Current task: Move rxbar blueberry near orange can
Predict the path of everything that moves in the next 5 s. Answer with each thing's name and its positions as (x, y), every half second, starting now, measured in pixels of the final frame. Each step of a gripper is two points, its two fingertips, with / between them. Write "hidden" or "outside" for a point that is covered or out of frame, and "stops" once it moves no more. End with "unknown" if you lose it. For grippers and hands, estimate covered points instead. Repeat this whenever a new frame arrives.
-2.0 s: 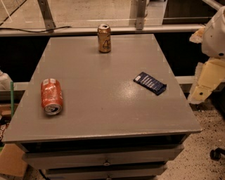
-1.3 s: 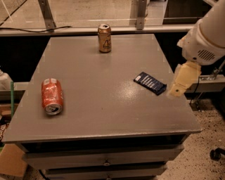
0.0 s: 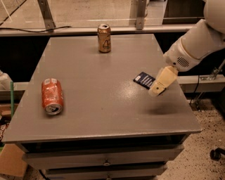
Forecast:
dark blue rxbar: (150, 83) (150, 83) (150, 83) (150, 83) (150, 84) (151, 82) (155, 79) (157, 81) (156, 86) stops
robot gripper: (151, 94)/(165, 57) (150, 98)/(162, 60) (150, 103)/(160, 63) (147, 102)/(157, 66) (147, 95)/(154, 72) (151, 85)/(154, 75) (156, 80)/(157, 74) (159, 76)/(159, 72) (161, 71)/(160, 68) (161, 71)/(160, 68) (161, 76)/(160, 72)

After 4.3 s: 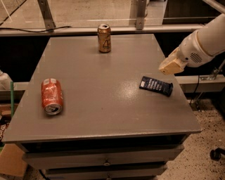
robot gripper: (161, 71)/(160, 67) (161, 74)/(160, 70) (160, 79)/(159, 75) (157, 93)/(160, 61) (156, 99)/(160, 52) (154, 100)/(159, 52) (156, 99)/(162, 57) (157, 100)/(163, 63) (156, 97)/(160, 73) (155, 93)/(157, 79) (156, 89)/(158, 77)

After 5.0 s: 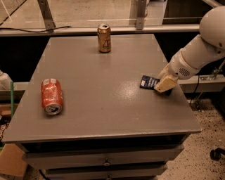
dark blue rxbar: (156, 85) (155, 82) (151, 76) (147, 68) (139, 58) (130, 52) (123, 49) (120, 48) (120, 48) (118, 47) (116, 45)
orange-gold can: (104, 38) (104, 38) (104, 38) (104, 38) (104, 38) (104, 38) (104, 38) (103, 38) (102, 38) (101, 37) (99, 37)
robot gripper: (156, 89)/(158, 77) (155, 87)/(157, 75) (150, 80)/(153, 68) (146, 72)/(149, 61) (138, 62)/(141, 53) (129, 56)/(132, 47) (122, 52)/(126, 44) (119, 52)/(122, 43) (118, 51)/(121, 43) (117, 51)/(120, 42) (115, 48)/(118, 40)

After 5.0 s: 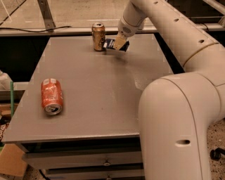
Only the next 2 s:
dark blue rxbar: (116, 45) (116, 53) stops
robot gripper: (115, 48)/(118, 40) (112, 52)/(118, 37) (111, 56)/(119, 33) (122, 56)/(133, 31) (141, 53)/(156, 28)

